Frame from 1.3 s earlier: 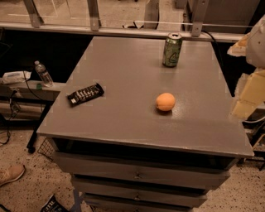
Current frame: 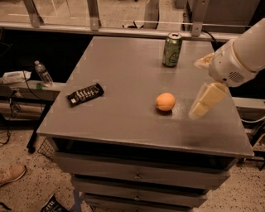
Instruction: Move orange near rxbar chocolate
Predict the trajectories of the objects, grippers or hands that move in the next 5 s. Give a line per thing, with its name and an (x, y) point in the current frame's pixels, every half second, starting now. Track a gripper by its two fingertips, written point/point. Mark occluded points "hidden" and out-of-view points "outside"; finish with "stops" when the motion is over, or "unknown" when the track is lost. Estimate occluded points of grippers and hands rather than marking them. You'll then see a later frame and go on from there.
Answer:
orange: (166, 102) (166, 102) (166, 102) (166, 102) (166, 102) (165, 102) (164, 96) (159, 89) (141, 86) (117, 90) (104, 91)
robot gripper: (192, 116)/(195, 65) (180, 118)/(181, 67) (171, 122)/(170, 72) (171, 125)/(169, 78) (168, 123)/(166, 85) (163, 113)/(164, 94) (162, 107)/(164, 88) (157, 100)/(158, 80) (141, 97)/(142, 77) (117, 101)/(118, 81) (104, 101)/(104, 82)

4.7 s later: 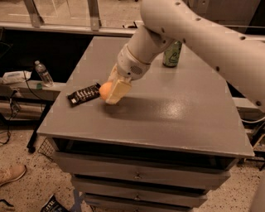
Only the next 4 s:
orange: (109, 91) (102, 90) (99, 90) (99, 92) (99, 93) (99, 93) (98, 95) (96, 99) (95, 102)
robot gripper: (109, 102)/(109, 82) (102, 101)/(103, 81) (99, 101)/(100, 82) (98, 102)/(100, 83) (99, 103)/(100, 84) (98, 103)/(99, 84) (101, 106)/(102, 81) (106, 110)/(105, 76) (111, 113)/(108, 71)

